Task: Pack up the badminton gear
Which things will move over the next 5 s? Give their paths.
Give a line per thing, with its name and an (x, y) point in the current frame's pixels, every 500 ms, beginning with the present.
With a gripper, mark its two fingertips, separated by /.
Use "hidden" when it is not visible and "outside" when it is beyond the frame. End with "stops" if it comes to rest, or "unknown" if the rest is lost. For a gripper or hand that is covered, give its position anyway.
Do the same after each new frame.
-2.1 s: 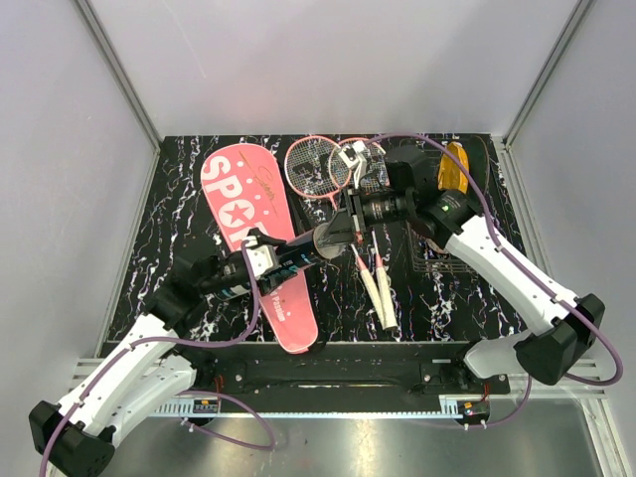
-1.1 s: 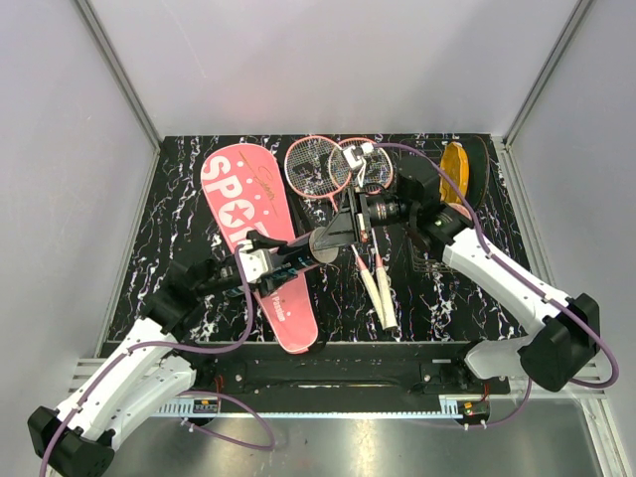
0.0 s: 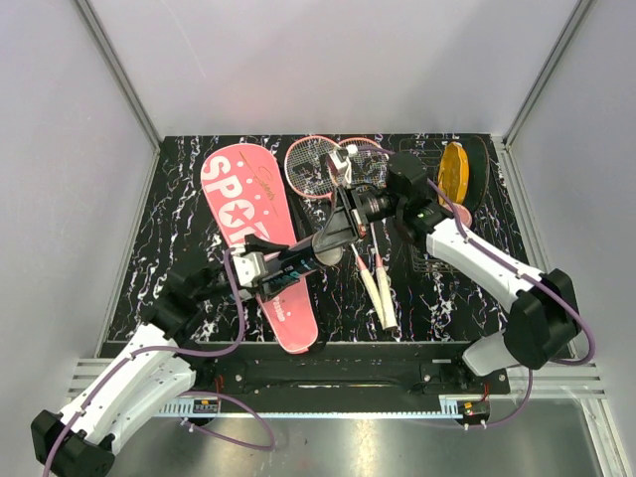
black shuttlecock tube: (274, 270) (271, 271) (268, 269) (263, 262) (255, 248) (208, 250) (173, 254) stops
robot's left gripper: (292, 249)/(301, 278) (290, 248)/(300, 276) (285, 245)/(297, 273) (277, 247)/(291, 272) (257, 221)/(279, 240) (190, 220)/(216, 226) (161, 223)/(185, 229) (160, 226)/(183, 232) (162, 226)/(193, 231) (154, 213)/(187, 216) (177, 198)/(208, 193)
robot's right gripper: (314, 250)/(314, 251) (306, 247)/(305, 248) (300, 245)/(299, 248) (308, 234)/(312, 237) (347, 208)/(365, 210) (362, 240)/(384, 241) (372, 257)/(393, 254) (373, 263)/(395, 258) (373, 262)/(395, 258) (373, 262)/(395, 257) (354, 255)/(376, 258)

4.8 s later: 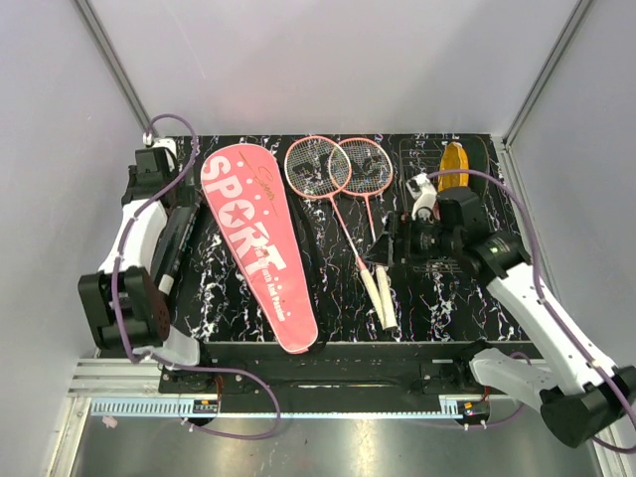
pink racket bag: (260, 240) (260, 240) (260, 240) (260, 240) (260, 240) (263, 240) (270, 241) (279, 240) stops
robot's left gripper: (150, 201)/(185, 199) (256, 235)/(279, 231) (260, 251)/(280, 244) (263, 251)/(283, 243) (254, 258)/(275, 247) (262, 257)/(284, 241) (296, 248)/(313, 229) (307, 238)/(315, 230) (317, 230)/(317, 230) (305, 226)/(305, 226) (300, 221)/(300, 221)
robot's right gripper: (364, 257)/(386, 256) (322, 275)/(334, 277) (309, 273)/(318, 276) (311, 269)/(322, 270) (308, 264)/(321, 264) (330, 261)/(330, 261) (308, 253)/(308, 253) (307, 259)/(307, 259) (305, 261)/(306, 261) (316, 247)/(333, 244) (330, 254)/(336, 256)

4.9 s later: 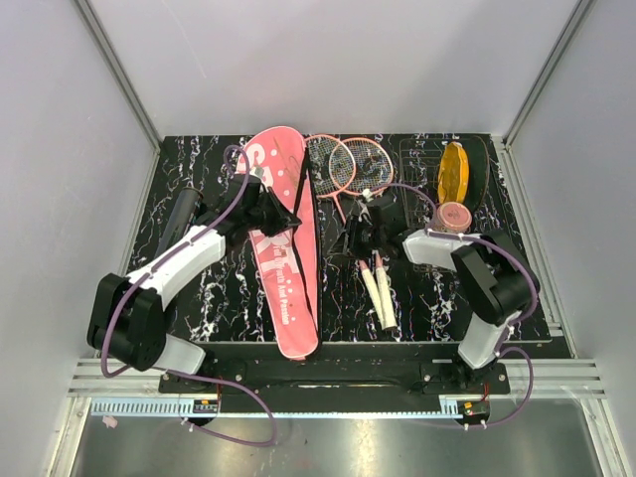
pink racket bag: (281, 236) (281, 235) (281, 235) (281, 236) (277, 240) (271, 246) (271, 246) (270, 246) stops
robot's left gripper: (300, 222)/(300, 222) (299, 218)/(299, 218) (299, 218)/(299, 218) (299, 218)/(299, 218) (299, 218)/(299, 218) (293, 227)/(293, 227) (297, 220)/(297, 220) (302, 219)/(302, 219) (305, 219)/(305, 219) (311, 222)/(311, 222) (315, 223)/(315, 223)
robot's right gripper: (330, 252)/(337, 255) (326, 260)/(330, 262) (321, 267)/(325, 270) (316, 274)/(321, 276) (311, 278)/(315, 280) (308, 263)/(308, 263) (299, 291)/(303, 292) (295, 291)/(298, 292) (295, 285)/(301, 288) (291, 287)/(294, 289) (283, 277)/(289, 283)

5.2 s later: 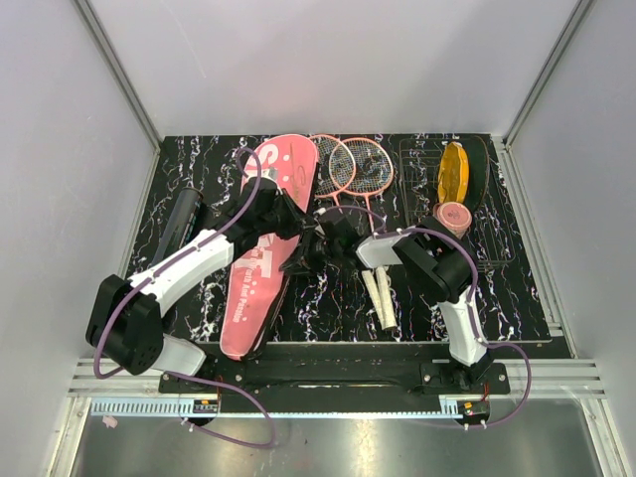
pink racket bag: (269, 240) (274, 241) (285, 245) (288, 247) (288, 247) (288, 247) (287, 247) (286, 248) (282, 251) stops
robot's left gripper: (317, 223)/(317, 223) (315, 225)/(315, 225) (282, 241)/(283, 241) (278, 256)/(288, 254) (305, 244)/(312, 243) (312, 234)/(322, 233) (311, 231)/(325, 230) (319, 231)/(319, 231) (314, 229)/(314, 229) (312, 225)/(312, 225) (306, 222)/(306, 222)
robot's right gripper: (281, 269)/(286, 273) (287, 264)/(293, 268) (297, 266)/(306, 268) (321, 241)/(335, 245) (330, 227)/(335, 228) (327, 229)/(331, 231) (327, 228)/(331, 230) (328, 229)/(334, 233) (325, 234)/(332, 238) (320, 236)/(327, 243) (307, 240)/(307, 240)

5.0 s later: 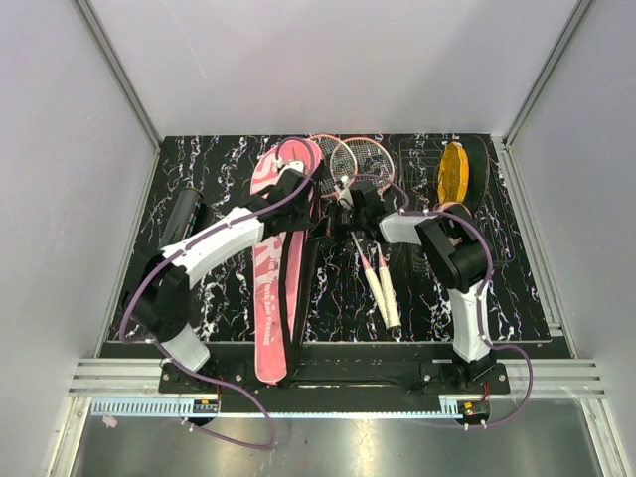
pink racket bag: (284, 253) (293, 245) (302, 237) (302, 232) (289, 236) (269, 234) (259, 232) (267, 230) (265, 231) (259, 232) (259, 229)
pink badminton racket: (346, 219) (346, 219) (346, 219) (346, 219) (346, 219) (346, 219) (346, 219) (346, 219) (343, 217) (334, 201) (343, 209)
robot's left gripper: (305, 222)/(305, 222) (293, 220)/(310, 219) (293, 227)/(307, 226) (288, 222)/(294, 222) (270, 224)/(272, 224) (255, 221)/(256, 220) (252, 219)/(254, 219) (269, 221)/(270, 221) (271, 222)/(272, 221) (264, 224)/(265, 224) (265, 222)/(267, 222)
robot's right gripper: (308, 239)/(308, 239) (306, 208)/(306, 208) (308, 207)/(308, 207) (304, 202)/(304, 202) (309, 212)/(316, 213) (318, 211)/(348, 210) (345, 228)/(366, 225) (349, 235)/(359, 234) (347, 230)/(347, 230) (336, 216)/(336, 216) (337, 213)/(337, 213)

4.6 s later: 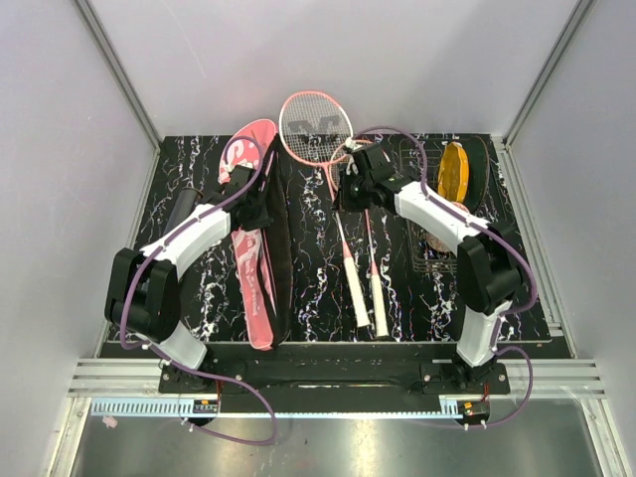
pink racket bag: (258, 232) (259, 228) (261, 225) (264, 225) (266, 226) (266, 223) (268, 220) (280, 220) (294, 226) (299, 219) (301, 211)
pink badminton racket: (332, 194) (347, 215) (344, 240) (340, 249) (341, 252) (344, 254) (342, 248) (328, 234) (312, 218) (304, 203) (305, 193)
robot's left gripper: (264, 224)/(266, 223) (266, 219)/(267, 218) (270, 215)/(271, 214) (274, 215)/(275, 215) (276, 216)/(277, 216) (275, 216)/(276, 216) (270, 208)/(271, 208) (290, 211)/(292, 210) (304, 219)/(305, 219) (304, 211)/(305, 210) (309, 209)/(310, 208)
robot's right gripper: (334, 209)/(334, 209) (348, 229)/(348, 229) (356, 259)/(356, 259) (345, 269)/(345, 269) (347, 269)/(347, 269) (350, 272)/(350, 272) (349, 265)/(349, 265) (335, 251)/(335, 251) (317, 237)/(317, 237) (308, 218)/(308, 218) (312, 202)/(312, 202)

